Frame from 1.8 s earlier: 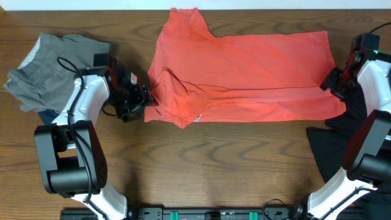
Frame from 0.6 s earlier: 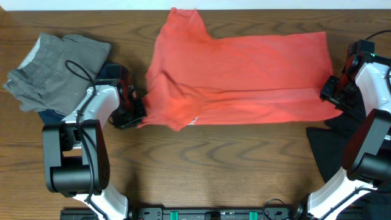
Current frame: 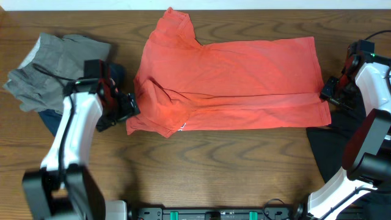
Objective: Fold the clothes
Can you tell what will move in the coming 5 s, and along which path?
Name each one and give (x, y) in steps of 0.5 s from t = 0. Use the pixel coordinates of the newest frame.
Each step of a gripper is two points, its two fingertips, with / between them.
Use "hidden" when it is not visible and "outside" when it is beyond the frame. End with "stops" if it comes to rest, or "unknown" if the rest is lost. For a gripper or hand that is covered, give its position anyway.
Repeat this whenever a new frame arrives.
robot's left gripper: (114, 123)/(137, 113) (144, 121)/(167, 119) (156, 133)/(176, 131) (164, 133)/(180, 131) (169, 138)/(174, 138) (173, 128)/(173, 127) (170, 109)/(179, 107) (160, 131)/(177, 128) (171, 135)/(171, 135) (178, 91)/(189, 90) (169, 105)/(189, 102)

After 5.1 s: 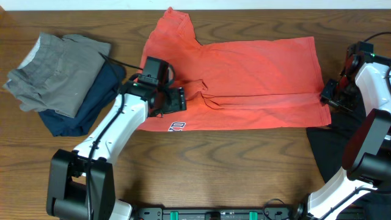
red t-shirt: (224, 82) (224, 82) (224, 82) (224, 82) (224, 82) (224, 82) (223, 93) (221, 106) (221, 111) stops
black garment with white logo: (357, 152) (357, 152) (358, 151) (362, 145) stops
robot's left gripper: (164, 107)/(184, 103) (145, 112)/(165, 107) (145, 116)/(165, 110) (144, 119)/(164, 113) (145, 111)/(166, 106) (148, 114)/(168, 109) (145, 119)/(166, 115) (139, 149)/(153, 146) (129, 142)/(158, 135) (139, 78)/(166, 74) (133, 56)/(156, 49)
robot's right gripper: (325, 106)/(334, 111) (352, 116)/(352, 116) (328, 138)/(328, 138) (366, 139)/(366, 140) (375, 104)/(378, 107) (324, 100)/(335, 106) (320, 114)/(320, 115) (322, 132)/(322, 132) (322, 109)/(339, 120) (318, 90)/(343, 106) (316, 93)/(341, 107)

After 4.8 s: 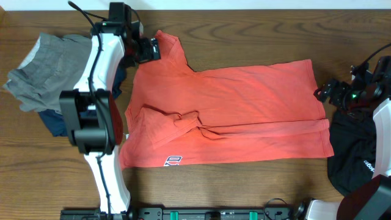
red t-shirt: (221, 112) (221, 112) (221, 112) (222, 113) (222, 114) (222, 114) (222, 114) (223, 122) (223, 131) (224, 137) (224, 137)
robot's left gripper: (135, 61)/(159, 55) (136, 54)/(158, 48) (156, 58)/(162, 57) (154, 65)/(155, 65) (153, 75)/(154, 75) (153, 77)/(153, 77) (153, 77)/(153, 77) (144, 72)/(144, 72) (139, 106)/(140, 105) (139, 135)/(140, 135) (134, 139)/(144, 137)
robot's right gripper: (316, 93)/(341, 107) (315, 93)/(341, 108) (315, 93)/(341, 108) (304, 95)/(327, 103) (297, 54)/(321, 61) (297, 56)/(317, 63) (307, 66)/(307, 66) (321, 71)/(321, 71) (341, 105)/(341, 105) (341, 114)/(341, 114) (334, 122)/(355, 126)

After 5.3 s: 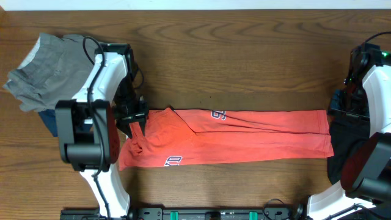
robot's left gripper: (133, 138)/(144, 136) (141, 111)/(160, 106) (159, 113)/(179, 107) (169, 113)/(174, 111) (163, 116)/(179, 111) (171, 117)/(181, 114) (174, 116)/(175, 115) (174, 123)/(175, 123) (195, 134)/(204, 134) (169, 128)/(190, 127) (157, 126)/(178, 123)
robot's right gripper: (333, 118)/(354, 124) (320, 119)/(342, 125) (317, 123)/(340, 129) (317, 123)/(340, 129) (317, 123)/(340, 129) (317, 123)/(340, 129) (318, 123)/(340, 129) (318, 123)/(340, 129) (318, 123)/(339, 129) (317, 122)/(340, 128) (310, 135)/(332, 139)

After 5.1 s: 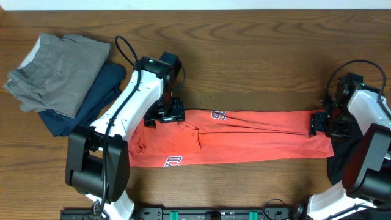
red t-shirt: (224, 137) (224, 137) (224, 137) (225, 136) (225, 134) (233, 134) (240, 132) (227, 133) (223, 135) stops
robot's left gripper: (157, 127)/(178, 124) (157, 127)/(178, 124) (157, 127)/(178, 124) (157, 127)/(178, 124) (156, 127)/(178, 125) (153, 127)/(174, 124) (125, 124)/(146, 116) (124, 123)/(145, 116) (124, 123)/(145, 116) (124, 123)/(145, 116) (129, 127)/(154, 119)
robot's right gripper: (311, 135)/(333, 139) (308, 137)/(327, 141) (309, 135)/(327, 138) (309, 132)/(330, 136) (312, 129)/(322, 130) (325, 130)/(325, 130) (326, 106)/(326, 106) (277, 111)/(277, 111) (258, 122)/(259, 122) (250, 130)/(258, 128) (271, 121)/(285, 122)

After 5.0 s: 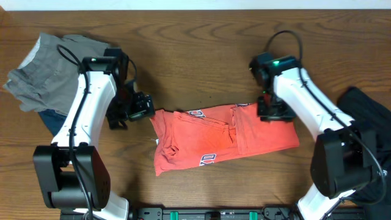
red t-shirt: (222, 135) (223, 135) (216, 134) (205, 132) (194, 130) (204, 133) stops
robot's left gripper: (129, 127)/(154, 119) (153, 143)/(178, 137) (178, 141)/(185, 140) (142, 124)/(143, 124) (173, 117)/(174, 117) (210, 134)/(211, 134) (209, 131)/(210, 131) (207, 129)/(208, 129) (211, 123)/(212, 123) (213, 126)/(229, 126) (183, 110)/(200, 108)
robot's right gripper: (271, 121)/(285, 122) (280, 116)/(307, 124) (280, 117)/(307, 125) (287, 119)/(315, 125) (293, 119)/(321, 125) (293, 120)/(322, 126) (283, 120)/(289, 121) (250, 134)/(252, 134) (238, 138)/(240, 138) (237, 138)/(240, 138) (251, 128)/(256, 128)

